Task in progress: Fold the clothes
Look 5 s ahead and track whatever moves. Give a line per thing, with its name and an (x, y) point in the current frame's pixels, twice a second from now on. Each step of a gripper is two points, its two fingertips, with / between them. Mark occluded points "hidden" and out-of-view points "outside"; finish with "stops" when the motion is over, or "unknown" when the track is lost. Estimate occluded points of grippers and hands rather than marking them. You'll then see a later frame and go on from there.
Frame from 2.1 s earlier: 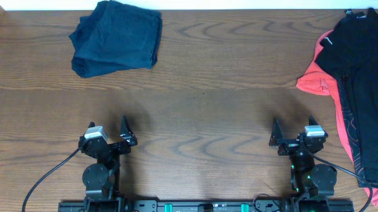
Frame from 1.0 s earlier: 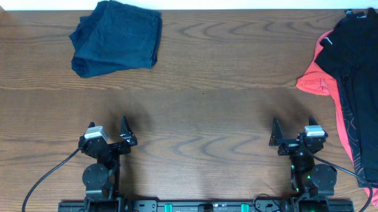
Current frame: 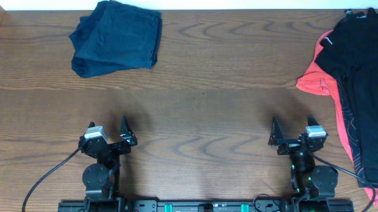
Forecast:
robot's right gripper: (275, 118)/(306, 115) (266, 124)/(280, 115) (290, 103)/(318, 99) (307, 38)/(339, 50) (321, 26)/(351, 33) (323, 47)/(347, 54) (320, 41)/(337, 46) (322, 45)/(332, 48) (322, 42)/(334, 47) (327, 43)/(330, 45) (336, 39)/(336, 39)

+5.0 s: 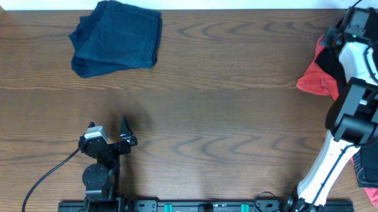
black polo shirt: (358, 82) (356, 79) (321, 82) (266, 90) (248, 95) (248, 95) (248, 95) (247, 95) (237, 100) (225, 104) (223, 105)
robot's right gripper: (336, 39)/(336, 39) (316, 33)/(316, 33) (239, 37)/(239, 37) (159, 81)/(159, 81) (138, 115)/(140, 114) (152, 102)/(165, 96) (149, 114)/(162, 108) (143, 122)/(155, 115) (141, 128)/(141, 128) (131, 147)/(139, 140) (150, 101)/(174, 89)

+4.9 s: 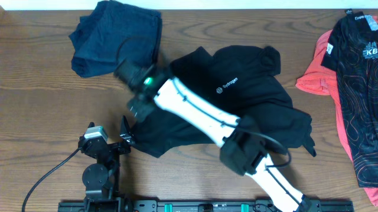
robot's left gripper: (92, 124)/(123, 119) (92, 124)/(123, 119) (92, 124)/(123, 119) (92, 124)/(123, 119) (125, 121)/(150, 127) (120, 133)/(147, 127) (115, 135)/(142, 124) (121, 142)/(146, 131) (127, 136)/(140, 131) (129, 135)/(138, 131) (132, 134)/(139, 131)
robot's right gripper: (140, 114)/(160, 100) (209, 72)/(242, 64) (266, 112)/(305, 116) (267, 138)/(299, 149) (287, 139)/(312, 161) (283, 142)/(308, 164) (283, 141)/(308, 163) (283, 146)/(308, 167) (280, 154)/(304, 176) (279, 149)/(298, 168) (278, 147)/(295, 164)

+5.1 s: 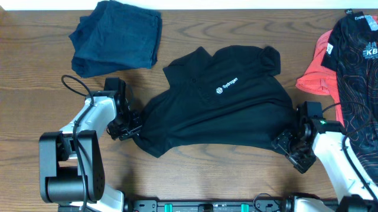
black polo shirt: (223, 105) (223, 105) (223, 105) (223, 105) (223, 105) (222, 108) (213, 116) (214, 122) (224, 127) (221, 134) (210, 143)
robot's left gripper: (132, 134)/(139, 131) (132, 134)/(139, 131) (132, 134)/(139, 131) (132, 134)/(139, 131) (132, 134)/(139, 131) (137, 139)/(137, 139) (131, 136)/(132, 136) (102, 139)/(103, 139) (92, 113)/(93, 113) (98, 86)/(99, 86) (74, 129)/(75, 129)
robot's right gripper: (277, 148)/(294, 165) (276, 148)/(293, 165) (277, 147)/(293, 163) (279, 148)/(287, 156) (281, 150)/(281, 150) (287, 156)/(287, 156) (301, 136)/(301, 136) (332, 114)/(332, 114) (352, 104)/(352, 104) (345, 94)/(345, 94) (349, 121)/(349, 121)

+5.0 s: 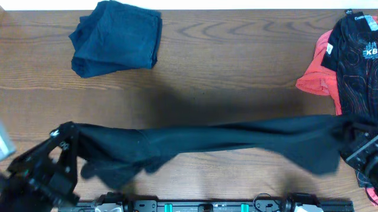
black polo shirt: (210, 143) (211, 132) (207, 94) (208, 86) (208, 86) (208, 86) (208, 86) (208, 86) (204, 94) (199, 105) (194, 115)
robot's left gripper: (74, 129)/(75, 129) (77, 76)/(78, 76) (119, 31)/(126, 27) (114, 59)/(141, 46) (91, 58)/(126, 43) (133, 122)/(164, 114) (164, 142)/(191, 135) (169, 146)/(191, 139) (174, 153)/(175, 153) (144, 164)/(145, 164) (129, 167)/(139, 165)
robot's right gripper: (349, 121)/(349, 121) (350, 86)/(350, 86) (304, 40)/(317, 54) (289, 59)/(315, 78) (293, 70)/(323, 89) (292, 74)/(321, 91) (290, 75)/(320, 90) (290, 75)/(320, 90) (290, 75)/(320, 90) (280, 91)/(308, 105) (248, 93)/(275, 102)

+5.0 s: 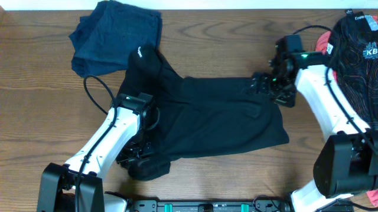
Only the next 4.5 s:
black polo shirt: (194, 115) (194, 115) (194, 115) (194, 115) (194, 115) (194, 115) (195, 114) (199, 114) (204, 113) (210, 112)
robot's left gripper: (129, 167)/(139, 165) (119, 169)/(149, 162) (119, 169)/(149, 162) (120, 168)/(149, 161) (120, 168)/(149, 161) (120, 168)/(150, 160) (120, 168)/(150, 160) (122, 164)/(151, 157) (128, 152)/(156, 145) (139, 126)/(166, 120)
robot's right gripper: (248, 93)/(275, 102) (239, 102)/(266, 109) (237, 110)/(262, 117) (238, 110)/(259, 115) (239, 110)/(258, 115) (246, 114)/(255, 117) (253, 112)/(253, 112) (262, 84)/(262, 84) (291, 68)/(291, 68) (308, 66)/(313, 71)

